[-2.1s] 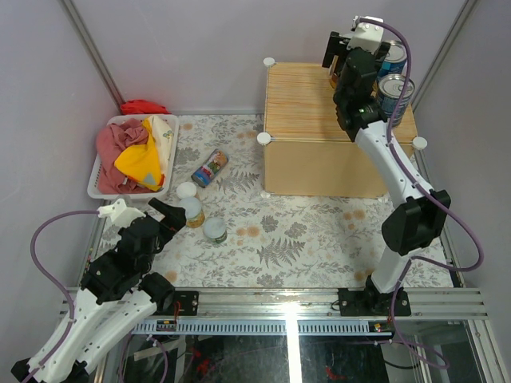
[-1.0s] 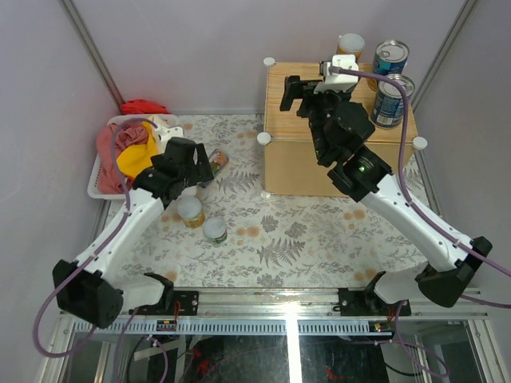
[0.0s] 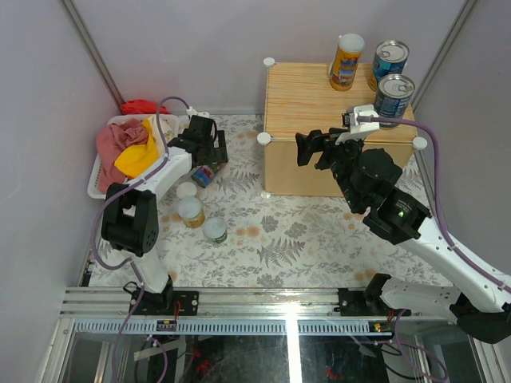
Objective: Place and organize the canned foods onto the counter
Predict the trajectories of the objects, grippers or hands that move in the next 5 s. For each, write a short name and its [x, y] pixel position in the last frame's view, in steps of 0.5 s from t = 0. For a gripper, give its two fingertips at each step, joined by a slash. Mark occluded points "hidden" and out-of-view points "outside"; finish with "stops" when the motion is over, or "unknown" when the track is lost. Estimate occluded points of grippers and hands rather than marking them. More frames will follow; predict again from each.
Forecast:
tall blue and orange can with white lid: [210, 168] [210, 168] [211, 168] [214, 171] [222, 175] [227, 178] [229, 185] [228, 181] [235, 182] [246, 183] [251, 182]
robot's left gripper: [192, 160]/[218, 156] [190, 165]/[215, 163] [194, 170]/[218, 169] [205, 176]/[220, 175] [214, 183]/[230, 182] [217, 182]/[233, 180] [219, 192]/[236, 190] [221, 190]/[237, 190] [229, 191]/[243, 192] [239, 191]/[252, 194] [243, 191]/[256, 195]
robot's right gripper: [297, 133]/[329, 128] [294, 139]/[326, 133] [293, 141]/[324, 134] [293, 142]/[323, 136] [292, 145]/[323, 138] [292, 147]/[322, 141] [281, 159]/[309, 154] [258, 174]/[281, 174] [249, 177]/[268, 179] [243, 175]/[261, 178] [237, 170]/[256, 173]

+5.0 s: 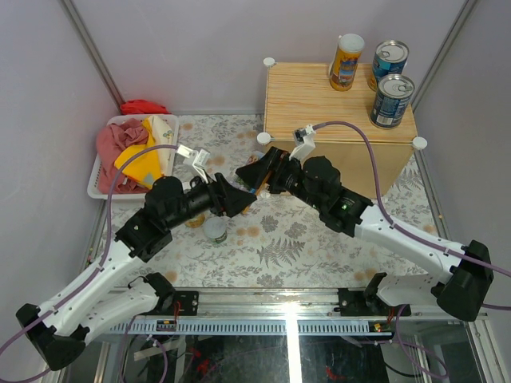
tall blue and orange can with white lid: [252, 182] [251, 178] [250, 173] [260, 142] [288, 103] [324, 86] [343, 84] [346, 91] stops
robot's left gripper: [243, 191]/[256, 195] [245, 185]/[257, 189] [236, 184]/[253, 185] [222, 184]/[238, 181] [211, 189]/[229, 183] [210, 189]/[230, 183] [207, 190]/[227, 183] [199, 196]/[220, 187] [186, 209]/[210, 194] [177, 222]/[202, 205] [173, 223]/[197, 205]
robot's right gripper: [237, 170]/[256, 172] [239, 162]/[253, 164] [234, 166]/[250, 165] [237, 133]/[259, 126] [284, 86]/[310, 81] [323, 68]/[350, 66] [336, 72]/[363, 71] [338, 79]/[363, 78] [337, 79]/[365, 78] [340, 72]/[375, 72] [342, 68]/[379, 68]

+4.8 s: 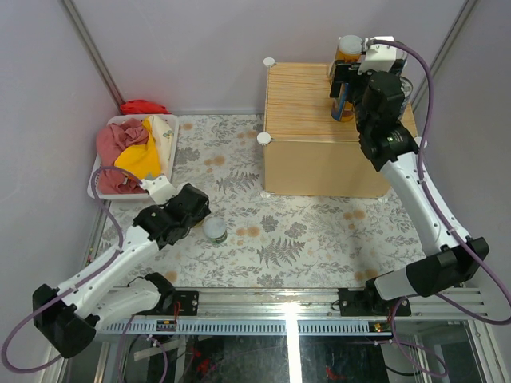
short yellow can with pale lid: [191, 212] [191, 212] [191, 212] [191, 212] [190, 210] [188, 178] [214, 134] [256, 106] [279, 98] hidden [293, 97]
robot's left gripper: [174, 224]/[199, 207] [175, 216]/[199, 200] [176, 217]/[201, 203] [182, 214]/[200, 205] [179, 213]/[198, 204] [173, 181]/[193, 173] [189, 130]/[211, 124] [236, 100]/[259, 98] [258, 95]/[281, 97] [265, 96]/[288, 98] [270, 91]/[293, 93]
robot's right gripper: [340, 72]/[376, 72] [341, 62]/[380, 62] [323, 67]/[363, 63] [307, 75]/[345, 68] [296, 87]/[334, 78] [284, 98]/[320, 87] [289, 105]/[325, 94] [289, 110]/[326, 98] [288, 115]/[324, 103] [294, 114]/[329, 104] [297, 114]/[332, 105]

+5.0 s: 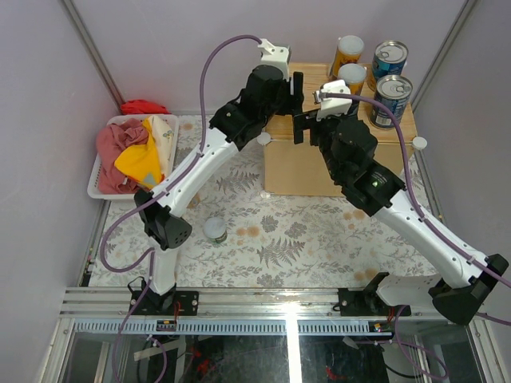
short yellow can with pale lid: [293, 97] [295, 97] [295, 97] [295, 97] hidden hidden hidden [300, 65] stops
robot's left gripper: [271, 91]/[293, 92] [272, 76]/[300, 76] [258, 80]/[286, 78] [228, 112]/[248, 108] [234, 133]/[246, 131] [236, 136]/[248, 135] [237, 138]/[248, 136] [234, 141]/[251, 138] [232, 143]/[254, 140] [223, 140]/[246, 136] [203, 147]/[231, 136]
robot's right gripper: [297, 114]/[332, 105] [298, 113]/[332, 104] [292, 114]/[325, 105] [286, 107]/[316, 100] [282, 95]/[309, 92] [288, 79]/[314, 76] [288, 66]/[313, 64] [284, 66]/[313, 63] [283, 67]/[312, 64] [285, 69]/[316, 66] [273, 91]/[307, 83]

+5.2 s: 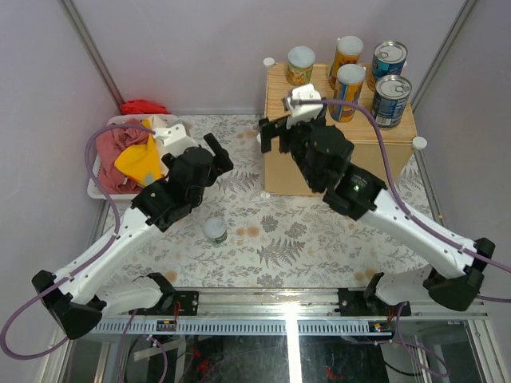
small green can with pale lid: [215, 231] [215, 231] [215, 231] [215, 231] [215, 231] [216, 230] [222, 220] [231, 168] [264, 122] hidden [299, 93]
robot's left gripper: [197, 163]/[223, 150] [177, 189]/[199, 171] [172, 201]/[192, 181] [168, 207]/[188, 186] [163, 210]/[183, 188] [160, 210]/[180, 188] [155, 208]/[175, 186] [157, 205]/[176, 182] [161, 203]/[179, 180] stops
robot's right gripper: [260, 122]/[295, 109] [245, 223]/[270, 203] [230, 250]/[253, 231] [214, 255]/[235, 236] [206, 239]/[227, 222] [205, 236]/[220, 223] [209, 231]/[226, 215] [215, 170]/[239, 154] [267, 105]/[294, 98] [287, 91]/[312, 87] [286, 91]/[309, 89]

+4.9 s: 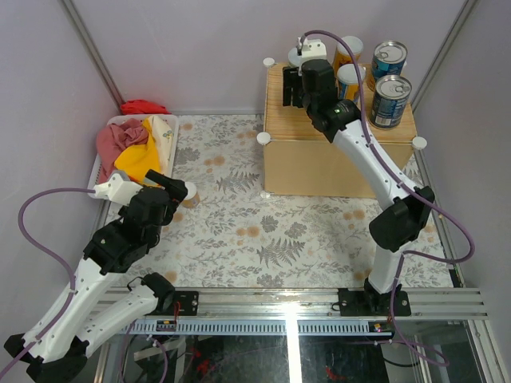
small tan can with white lid: [188, 195] [188, 195] [188, 195] [188, 195] [188, 195] [188, 195] [188, 195] [188, 195] [189, 198] [194, 207] [225, 141]
robot's left gripper: [162, 203]/[180, 180] [164, 203]/[183, 180] [165, 200]/[185, 178] [156, 201]/[176, 177] [143, 212]/[160, 187] [140, 217]/[156, 191] [141, 217]/[157, 192] [140, 216]/[159, 192] [137, 217]/[156, 193] [137, 216]/[152, 190] [146, 211]/[159, 185]
robot's right gripper: [287, 90]/[311, 88] [284, 90]/[311, 88] [282, 78]/[313, 75] [213, 118]/[242, 100] [200, 200]/[220, 180] [193, 217]/[211, 198] [180, 209]/[199, 191] [176, 197]/[194, 182] [183, 202]/[197, 189] [184, 211]/[199, 193] [213, 138]/[236, 123]

